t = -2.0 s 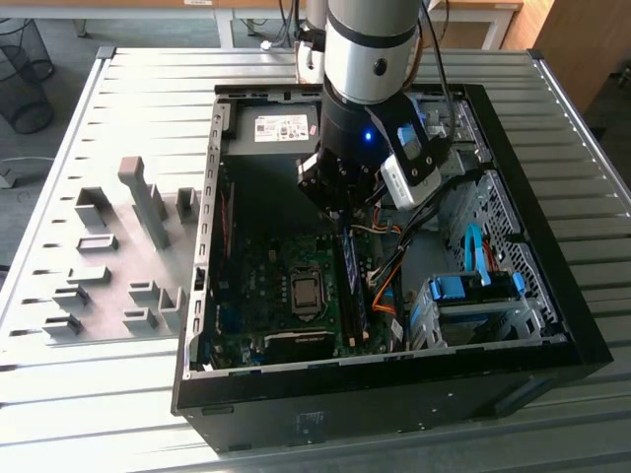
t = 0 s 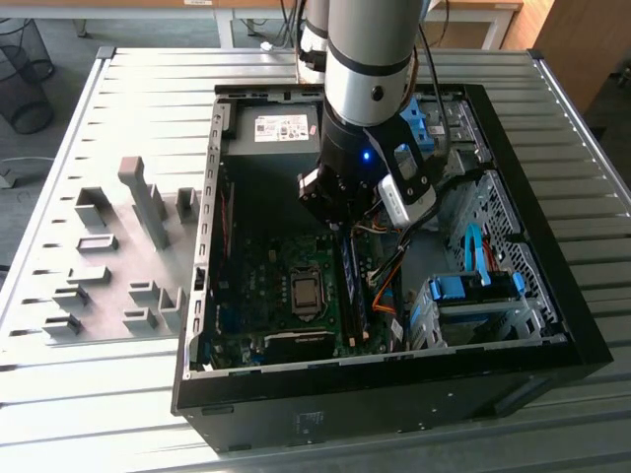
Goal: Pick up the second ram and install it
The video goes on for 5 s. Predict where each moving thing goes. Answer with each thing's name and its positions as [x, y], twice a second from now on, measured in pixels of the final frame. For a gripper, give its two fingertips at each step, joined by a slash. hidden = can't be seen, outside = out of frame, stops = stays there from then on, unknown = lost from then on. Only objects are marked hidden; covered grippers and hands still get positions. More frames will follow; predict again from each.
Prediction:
RAM module: [347, 241] [348, 246] [349, 251] [350, 255] [350, 258] [349, 261] [349, 264] [348, 270] [347, 276] stops
robot gripper: [341, 234]/[350, 234] [342, 238]/[351, 238] [344, 243]/[352, 243] [345, 247]/[354, 247] [345, 250]/[354, 250] [344, 253]/[353, 253] [344, 256]/[353, 256] [343, 263]/[352, 263] [342, 269]/[351, 269] stops

